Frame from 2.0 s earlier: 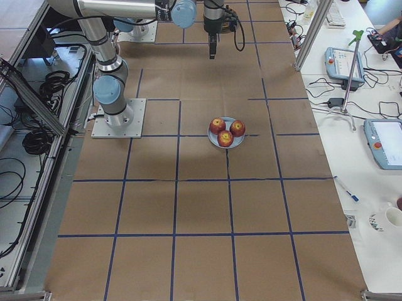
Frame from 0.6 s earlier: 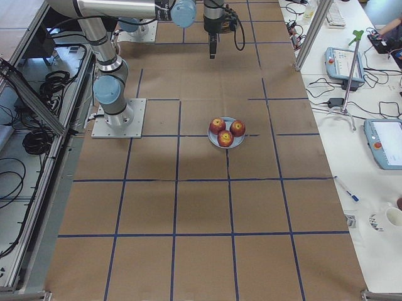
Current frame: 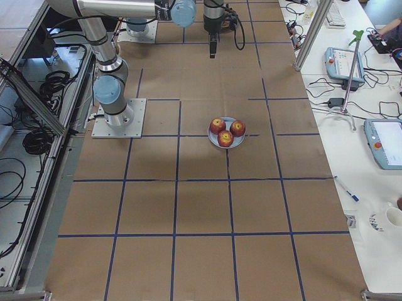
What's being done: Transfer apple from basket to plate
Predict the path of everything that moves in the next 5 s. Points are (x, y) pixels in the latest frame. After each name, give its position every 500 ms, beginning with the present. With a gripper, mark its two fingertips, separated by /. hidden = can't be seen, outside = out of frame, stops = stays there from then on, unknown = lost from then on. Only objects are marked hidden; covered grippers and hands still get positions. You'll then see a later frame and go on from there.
yellow-red apple: hidden hidden hidden hidden hidden hidden hidden (226, 55) (224, 58) (223, 61) (222, 63)
robot's left gripper: outside/(211, 5) (220, 8)/(218, 14) (224, 13)/(221, 20) (222, 18)/(220, 24) (222, 20)/(220, 25) (224, 17)/(224, 21) (226, 35)/(226, 40) (226, 57)/(226, 63) (223, 62)/(223, 67) (223, 62)/(223, 68) (222, 59)/(222, 68)

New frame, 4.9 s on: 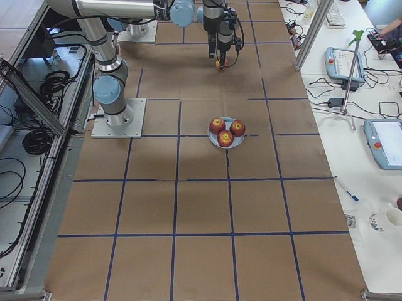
robot's left gripper: (222, 59)/(222, 69) (222, 52)/(221, 61) (223, 41)/(222, 51) (221, 24)/(220, 34) outside/(207, 8) outside/(203, 5) stops
robot's right gripper: (211, 45)/(212, 58) (211, 45)/(212, 58) (211, 45)/(211, 58) (211, 45)/(211, 57) (212, 45)/(212, 57) (214, 45)/(214, 57) (222, 44)/(223, 56) (226, 50)/(226, 60) (226, 56)/(226, 66) (224, 61)/(225, 70) (222, 64)/(223, 71)

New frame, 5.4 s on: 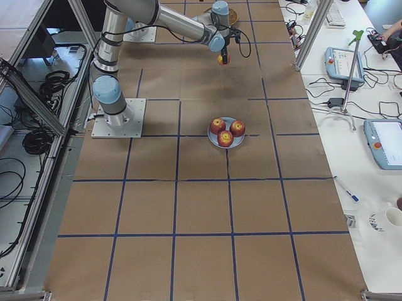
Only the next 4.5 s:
yellow-red apple: (224, 60) (228, 55) (230, 78) (230, 98) (228, 114) (228, 119) (227, 123) stops
robot's right gripper: (225, 60)/(225, 65) (229, 52)/(230, 58) (232, 73)/(236, 80) (228, 101)/(232, 110) (226, 116)/(231, 123) (225, 120)/(230, 128) (224, 118)/(231, 131) (229, 110)/(236, 124) (225, 78)/(230, 92) (213, 49)/(215, 62)

